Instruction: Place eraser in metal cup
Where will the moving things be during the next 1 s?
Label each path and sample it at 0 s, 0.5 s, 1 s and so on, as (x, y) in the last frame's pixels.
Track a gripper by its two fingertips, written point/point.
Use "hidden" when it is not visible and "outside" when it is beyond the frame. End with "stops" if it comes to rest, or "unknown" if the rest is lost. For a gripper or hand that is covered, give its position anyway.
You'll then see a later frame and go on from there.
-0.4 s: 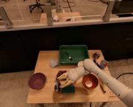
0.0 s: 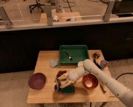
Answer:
robot's right gripper: (60, 87)/(57, 81) (62, 90)/(56, 79) (63, 92)/(55, 77)

